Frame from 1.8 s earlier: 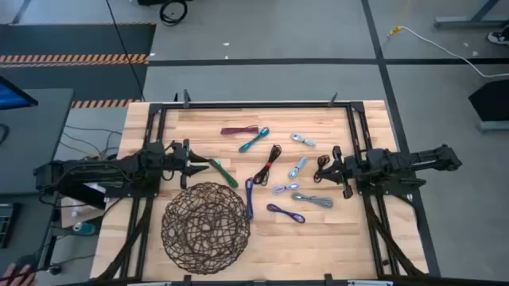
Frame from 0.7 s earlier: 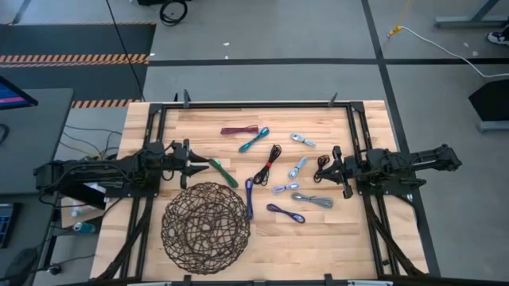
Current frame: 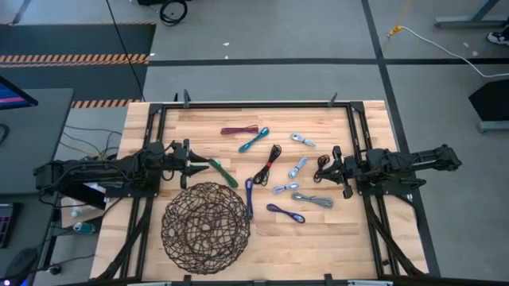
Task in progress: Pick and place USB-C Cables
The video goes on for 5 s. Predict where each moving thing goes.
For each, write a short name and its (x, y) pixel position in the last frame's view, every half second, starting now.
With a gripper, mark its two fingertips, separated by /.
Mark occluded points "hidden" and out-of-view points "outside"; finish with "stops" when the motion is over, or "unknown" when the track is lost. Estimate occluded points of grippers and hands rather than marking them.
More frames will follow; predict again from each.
robot's left gripper: (210, 162)/(209, 167) (209, 160)/(209, 166) (208, 150)/(208, 153) (207, 146)/(207, 148) (196, 131)/(196, 135) (196, 119)/(196, 125) stops
robot's right gripper: (317, 176)/(317, 174) (317, 176)/(317, 174) (320, 171)/(319, 169) (339, 145)/(338, 144) (344, 136)/(343, 135) (356, 128)/(356, 126) (343, 115)/(343, 113) (335, 124)/(339, 118) (326, 134)/(332, 126) (328, 156)/(333, 149) (322, 155)/(327, 148)

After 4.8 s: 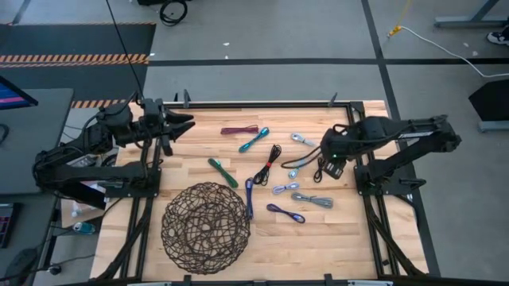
white coiled cable: (303, 140) (303, 140) (303, 140) (303, 140) (303, 140) (303, 140) (303, 140) (298, 137) (280, 126) (268, 134) (258, 144)
robot's left gripper: (194, 117)/(196, 123) (194, 117)/(196, 123) (194, 117)/(196, 123) (194, 117)/(196, 123) (194, 117)/(196, 123) (194, 118)/(196, 123) (194, 118)/(196, 124) (194, 119)/(196, 124) (202, 116)/(204, 122) (232, 119)/(232, 132) (243, 130)/(241, 143)
robot's right gripper: (331, 160)/(336, 152) (316, 146)/(321, 140) (308, 154)/(313, 147) (303, 144)/(309, 137) (301, 146)/(307, 139) (301, 147)/(307, 140) (304, 144)/(304, 143) (300, 140)/(300, 140) (281, 128)/(281, 128) (268, 142)/(268, 142) (263, 147)/(263, 147)

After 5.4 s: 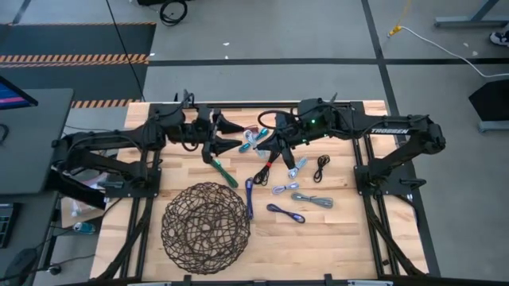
white coiled cable: (254, 143) (251, 141) (249, 141) (249, 141) (245, 153) (236, 180) (213, 206) (207, 218) (214, 219) stops
robot's left gripper: (245, 130)/(243, 143) (249, 131)/(247, 144) (251, 133)/(251, 139) (251, 132)/(251, 133) (251, 131)/(251, 132) (242, 171)/(242, 173) (221, 199)/(221, 201) (207, 211)/(208, 213) (209, 207)/(214, 216) (231, 181)/(236, 189) (251, 156)/(255, 164)
robot's right gripper: (258, 147)/(258, 147) (254, 146)/(254, 146) (252, 146)/(252, 146) (252, 148)/(252, 146) (255, 149)/(254, 139) (301, 119)/(297, 107) (304, 116)/(302, 105) (298, 117)/(297, 106) (299, 117)/(297, 106) (310, 150)/(312, 143) (315, 183)/(319, 175)

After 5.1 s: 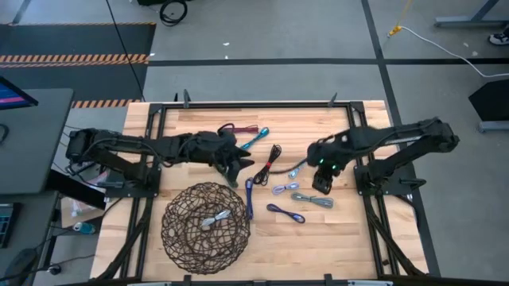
gray coiled cable: (313, 200) (313, 200) (313, 200) (313, 200) (313, 199) (294, 187) (281, 166) (272, 155) (267, 154) stops
robot's left gripper: (251, 155)/(255, 163) (251, 152)/(255, 159) (252, 151)/(256, 158) (252, 151)/(256, 158) (252, 151)/(256, 158) (253, 152)/(256, 159) (261, 148)/(261, 156) (264, 145)/(263, 155) (267, 139)/(268, 146) (267, 141)/(267, 142) (267, 138)/(267, 139)
robot's right gripper: (317, 186)/(320, 178) (320, 200)/(324, 192) (317, 202)/(322, 194) (315, 208)/(319, 198) (316, 204)/(318, 200) (302, 203)/(303, 202) (282, 165)/(282, 164) (271, 160)/(271, 159) (266, 163)/(266, 161) (264, 169)/(264, 164) (267, 169)/(267, 155)

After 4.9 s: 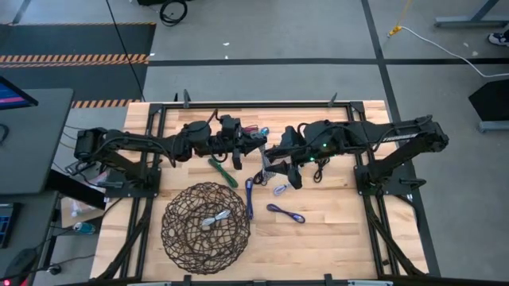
gray coiled cable: (265, 156) (250, 171) (222, 208) (195, 235) (193, 222) (200, 217) (208, 216) (214, 218) (216, 222) stops
robot's left gripper: (267, 138)/(267, 139) (266, 152)/(266, 153) (231, 205)/(231, 206) (205, 228)/(205, 229) (207, 215)/(207, 217) (217, 206)/(217, 207) (219, 203)/(220, 211) (238, 203)/(238, 211) (261, 174)/(260, 183) (262, 145)/(263, 154) (263, 146)/(262, 155)
robot's right gripper: (266, 170)/(266, 158) (288, 145)/(289, 128) (300, 139)/(301, 124) (296, 138)/(298, 122) (295, 133)/(298, 118) (295, 133)/(298, 118) (295, 133)/(298, 118) (295, 134)/(298, 119) (312, 151)/(316, 139) (310, 150)/(314, 138) (328, 148)/(336, 137)

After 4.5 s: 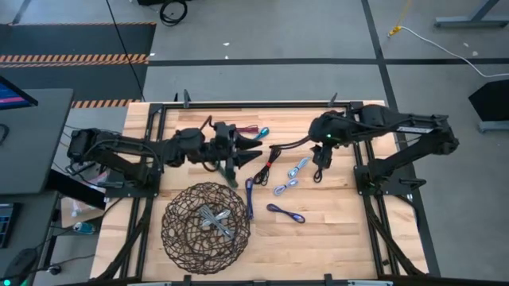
small black coiled cable: (321, 168) (321, 168) (321, 168) (321, 168) (321, 168) (321, 168) (321, 168) (314, 164) (298, 147) (285, 138) (278, 134)
robot's right gripper: (312, 149)/(316, 137) (328, 149)/(336, 138) (328, 161)/(336, 153) (323, 161)/(330, 153) (321, 160)/(328, 153) (321, 163)/(327, 156) (321, 164)/(328, 157) (324, 162)/(324, 161) (306, 147)/(306, 147) (297, 129)/(297, 128) (282, 127)/(282, 127)

